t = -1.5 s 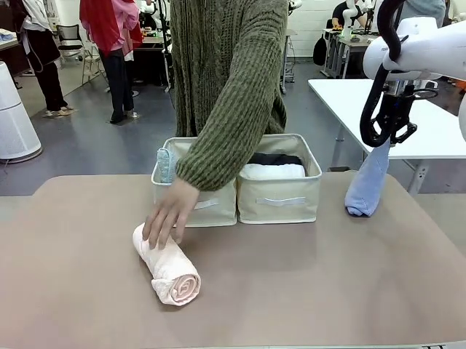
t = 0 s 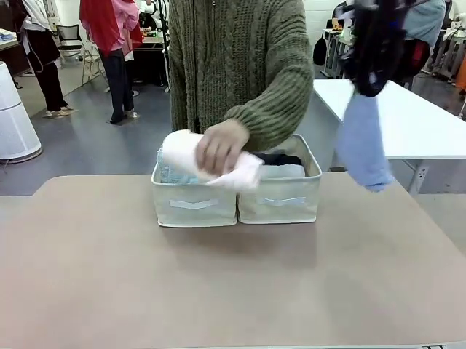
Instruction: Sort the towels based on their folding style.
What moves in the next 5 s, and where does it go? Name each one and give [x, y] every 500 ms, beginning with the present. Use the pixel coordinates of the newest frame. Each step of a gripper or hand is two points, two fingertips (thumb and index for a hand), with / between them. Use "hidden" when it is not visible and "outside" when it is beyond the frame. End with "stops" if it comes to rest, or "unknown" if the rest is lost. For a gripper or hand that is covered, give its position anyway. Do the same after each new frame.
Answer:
rolled pink towel: [210, 161] [233, 156] [257, 151] [275, 150] [272, 165] [272, 174] stops
blue triangle-folded towel: [363, 140] hidden hidden hidden [456, 159] [425, 153] [407, 153] [404, 150] [382, 143] [360, 136] [340, 129]
hand on the left: outside outside outside [241, 111]/[245, 120] [251, 132]/[257, 138] [250, 135]/[256, 140] [250, 135]/[256, 140] [250, 135]/[256, 140] [249, 132]/[256, 138] [248, 130]/[255, 135] [221, 132]/[225, 138]
hand on the right: [201, 148]/[199, 168] [229, 143]/[225, 163] [257, 138]/[252, 157] [278, 138]/[274, 157] [274, 155]/[276, 175] [268, 164]/[274, 185] [258, 170]/[268, 189] [256, 163]/[261, 181] [259, 153]/[264, 170] [262, 143]/[268, 159] [264, 137]/[269, 152]
robot's right gripper: [357, 98]/[351, 99] outside outside outside outside [401, 108]/[396, 110] [394, 108]/[388, 111] [395, 107]/[389, 110] [357, 105]/[354, 108] [336, 97]/[335, 101] [329, 102]/[329, 105]

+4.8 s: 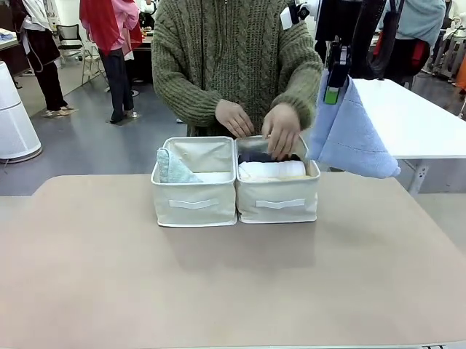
blue triangle-folded towel: [347, 132] [329, 126] [254, 117] [220, 112] [215, 113] [206, 114] [193, 115] [192, 125] [197, 146] [198, 154] [200, 161]
hand on the left: [248, 129]/[255, 134] [182, 137]/[179, 145] outside outside outside outside outside outside outside outside outside
robot's right gripper: [330, 100]/[330, 103] [310, 94]/[310, 98] [230, 78]/[230, 81] [199, 80]/[198, 83] [198, 81]/[197, 84] [196, 83]/[195, 86] [182, 85]/[181, 88] [183, 97]/[182, 99] [186, 117]/[184, 119] [188, 134]/[187, 136] [188, 144]/[188, 146]

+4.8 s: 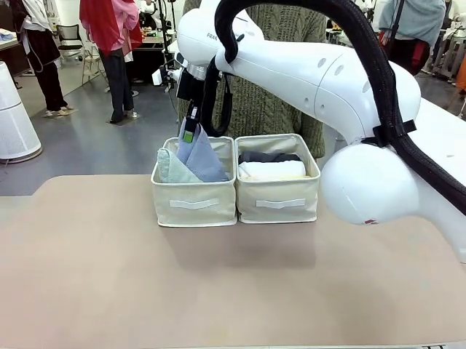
blue triangle-folded towel: [199, 159] [200, 164] [200, 164] [200, 165] [195, 165] stops
robot's right gripper: [188, 140]/[187, 142] [189, 147]/[188, 149] [189, 146]/[187, 152] [192, 141]/[188, 153] [193, 138]/[188, 151] [194, 133]/[189, 147] [203, 135]/[196, 146] [272, 107]/[252, 113] [327, 61]/[305, 64] [400, 78]/[380, 78] [418, 116]/[399, 131]

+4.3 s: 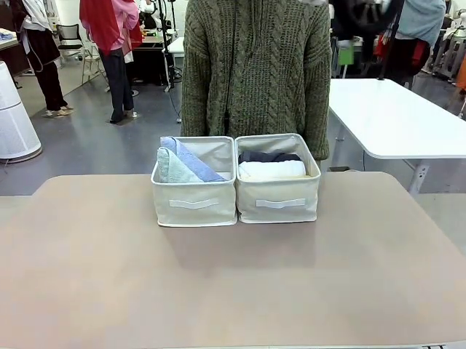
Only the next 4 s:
robot's right gripper: [370, 64]/[349, 66] [419, 103]/[399, 112] [404, 120]/[387, 137] [407, 120]/[390, 137] [411, 114]/[399, 131] [455, 91]/outside outside outside outside

